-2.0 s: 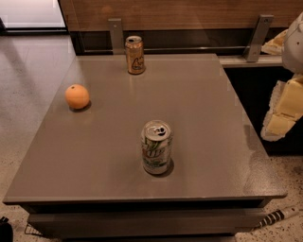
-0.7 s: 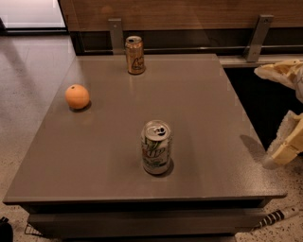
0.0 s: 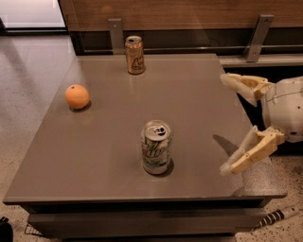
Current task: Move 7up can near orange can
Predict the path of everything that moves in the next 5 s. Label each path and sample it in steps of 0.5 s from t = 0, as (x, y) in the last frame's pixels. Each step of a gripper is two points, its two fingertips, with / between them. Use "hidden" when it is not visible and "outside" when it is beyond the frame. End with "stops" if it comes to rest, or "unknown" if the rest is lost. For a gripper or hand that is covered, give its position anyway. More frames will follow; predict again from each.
7up can: (157, 147) (157, 147) (157, 147) (157, 147) (157, 147) (157, 147) (154, 152) (152, 154) (151, 155) (156, 147) (169, 123)
robot gripper: (223, 171)/(222, 78) (195, 170)/(202, 81) (185, 169)/(196, 83) (180, 173)/(190, 90) (169, 183)/(177, 105) (153, 185)/(161, 117) (143, 169)/(148, 132) (141, 164)/(145, 135) (140, 164)/(144, 136) (144, 156)/(149, 128) (158, 130)/(163, 104)

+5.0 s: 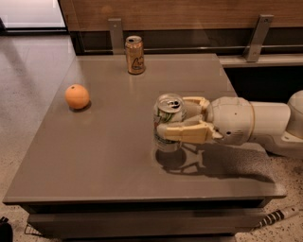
7up can: (169, 123) (187, 83) (193, 62) (192, 51) (191, 41) (185, 41) (178, 43) (174, 50) (169, 54) (165, 57) (162, 58)
robot gripper: (158, 130)/(163, 104) (177, 84)/(181, 64) (182, 61)/(187, 45) (180, 50)/(185, 36) (179, 39)/(184, 27) (173, 38)/(178, 28) (167, 40)/(171, 31) (163, 46)/(168, 38) (159, 51)/(164, 43) (155, 54)/(160, 47) (152, 55)/(157, 48)

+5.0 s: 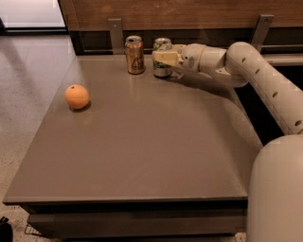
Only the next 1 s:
robot gripper: (152, 55)/(157, 48) (150, 56)/(157, 47) (146, 59)/(159, 45)

